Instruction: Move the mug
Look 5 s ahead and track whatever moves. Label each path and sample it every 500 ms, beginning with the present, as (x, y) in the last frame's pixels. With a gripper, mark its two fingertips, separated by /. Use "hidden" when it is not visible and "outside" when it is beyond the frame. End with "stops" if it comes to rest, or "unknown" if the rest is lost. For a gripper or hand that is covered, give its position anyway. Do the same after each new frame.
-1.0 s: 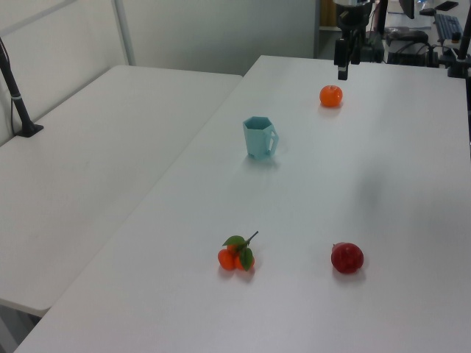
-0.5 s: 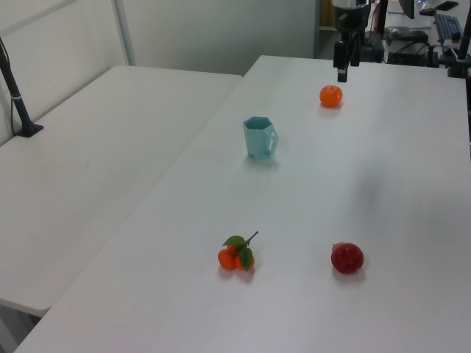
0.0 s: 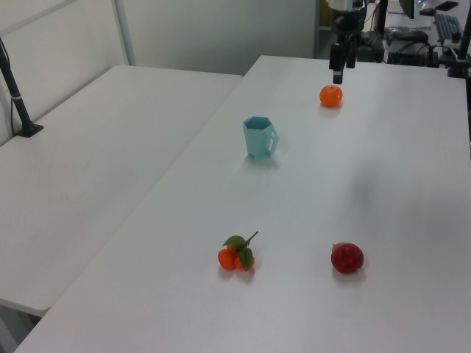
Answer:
light blue hexagonal mug: (260, 138) (260, 138) (260, 138) (260, 138) (260, 138) (259, 137) (262, 118) (300, 108) (337, 128) (349, 143) (362, 149)
gripper: (351, 69)/(339, 83) (323, 85)/(306, 98) (298, 115)/(279, 127) (289, 134)/(272, 147) (280, 143)/(271, 150) (277, 145)/(273, 149) (279, 126)/(275, 130) (322, 111)/(317, 115) (360, 133)/(356, 137) (371, 145)/(367, 150) (382, 139)/(372, 154)

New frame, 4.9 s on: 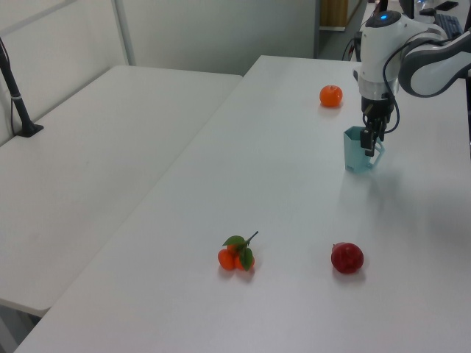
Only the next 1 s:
gripper: (380, 141)/(372, 155) (383, 115)/(372, 136) (352, 80)/(341, 96)

